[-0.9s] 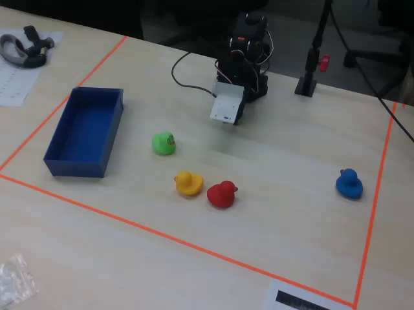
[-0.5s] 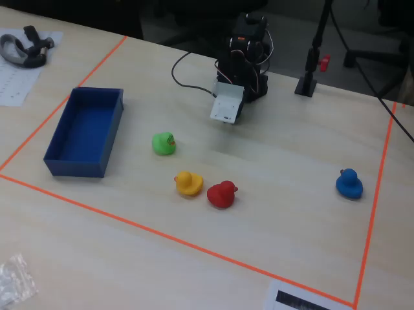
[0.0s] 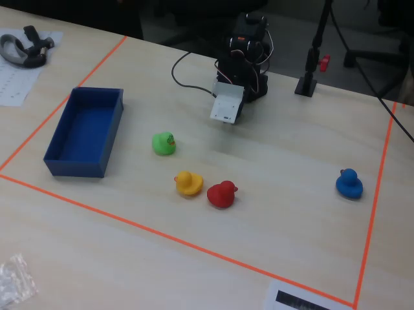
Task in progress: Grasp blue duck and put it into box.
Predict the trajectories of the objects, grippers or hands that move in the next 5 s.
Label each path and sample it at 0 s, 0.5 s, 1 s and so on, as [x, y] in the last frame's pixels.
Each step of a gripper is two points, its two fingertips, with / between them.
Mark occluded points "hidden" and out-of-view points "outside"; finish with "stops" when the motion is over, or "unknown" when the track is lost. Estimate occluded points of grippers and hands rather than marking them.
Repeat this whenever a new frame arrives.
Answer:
blue rubber duck: [349, 184] [349, 184] [349, 184] [349, 184] [349, 184] [350, 186] [354, 189] [358, 190] [356, 194] [315, 177] [165, 122]
black robot gripper: [232, 122]/[235, 123] [232, 122]/[235, 123] [232, 122]/[235, 123] [256, 118]/[262, 118] [304, 143]/[322, 140] [324, 174]/[353, 170] [330, 187]/[359, 182] [342, 192]/[367, 188] [344, 198]/[364, 193] [305, 179]/[322, 176] [164, 128]/[169, 121]

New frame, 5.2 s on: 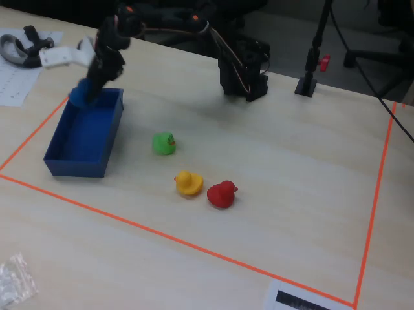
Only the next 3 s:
blue rubber duck: [83, 94] [82, 93] [92, 104] [100, 114] stops
black robot gripper: [88, 103]/[85, 94] [86, 103]/[85, 94] [96, 99]/[95, 92] [119, 100]/[119, 94] [196, 116]/[198, 115] [229, 123]/[232, 123] [229, 123]/[232, 123]

